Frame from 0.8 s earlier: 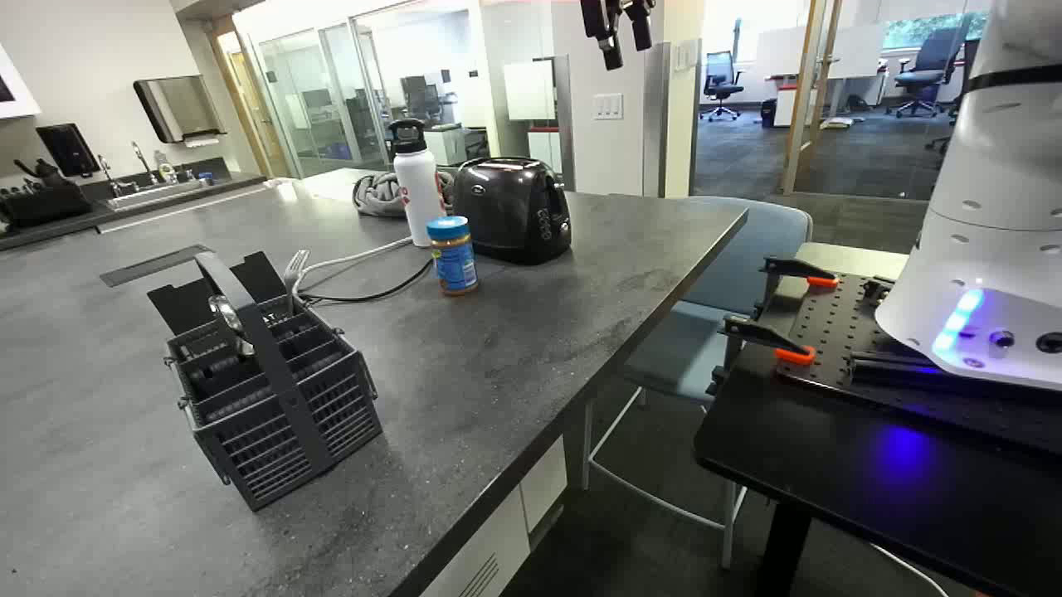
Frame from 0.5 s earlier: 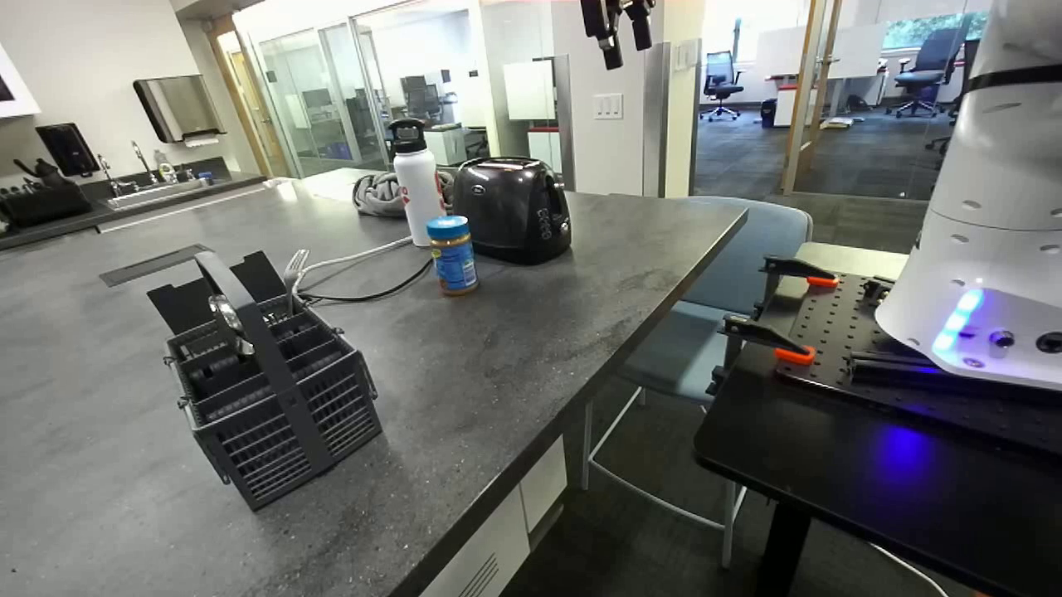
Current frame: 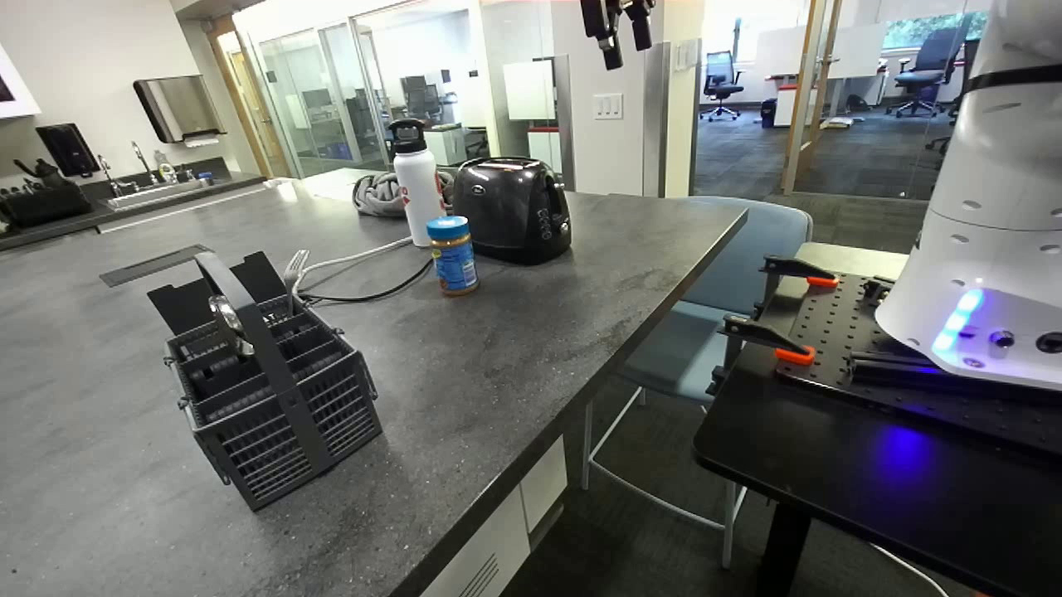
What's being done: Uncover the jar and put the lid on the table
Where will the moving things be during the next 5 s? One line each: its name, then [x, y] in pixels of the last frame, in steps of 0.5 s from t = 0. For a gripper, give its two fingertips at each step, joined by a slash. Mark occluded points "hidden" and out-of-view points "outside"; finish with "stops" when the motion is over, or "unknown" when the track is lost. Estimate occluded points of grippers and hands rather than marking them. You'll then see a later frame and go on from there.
gripper: [640, 51]/[614, 68] [577, 83]/[542, 92] [498, 147]/[455, 159] [488, 150]/[443, 162] [494, 175]/[451, 192] [479, 196]/[437, 213] [471, 209]/[430, 224] [466, 213]/[424, 227] [464, 216]/[422, 230] stops

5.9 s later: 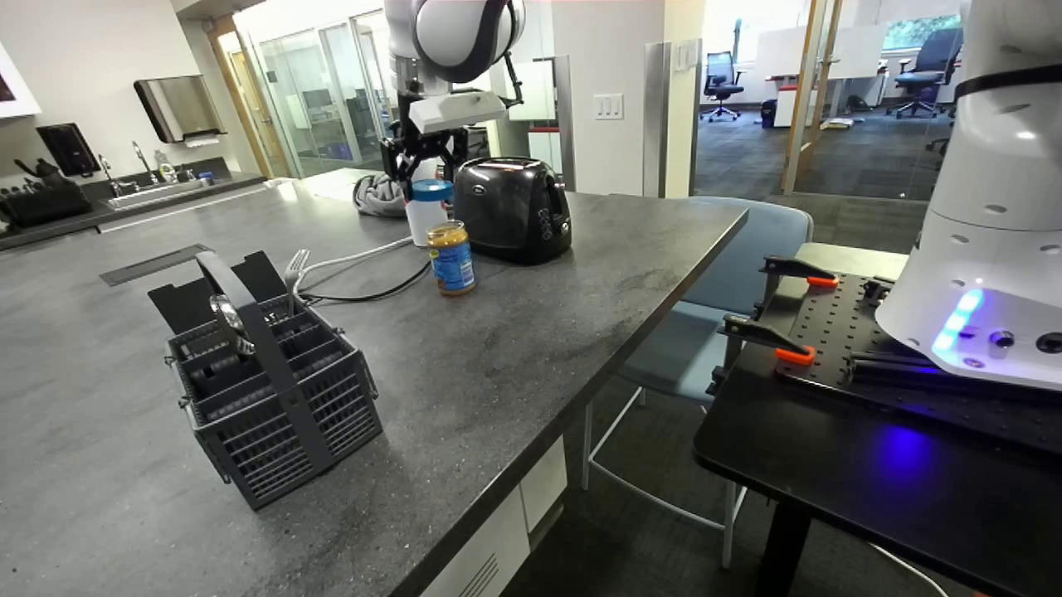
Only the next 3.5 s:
blue jar lid: [431, 191] [430, 183] [433, 190] [436, 240] [438, 290] [435, 313] [433, 328] [433, 333]
gripper: [445, 186]/[410, 197] [440, 175]/[406, 193] [440, 183]/[405, 201] [440, 228]/[406, 250] [444, 278]/[414, 303] [441, 302]/[412, 328] [440, 307]/[403, 338] [427, 284]/[386, 314]

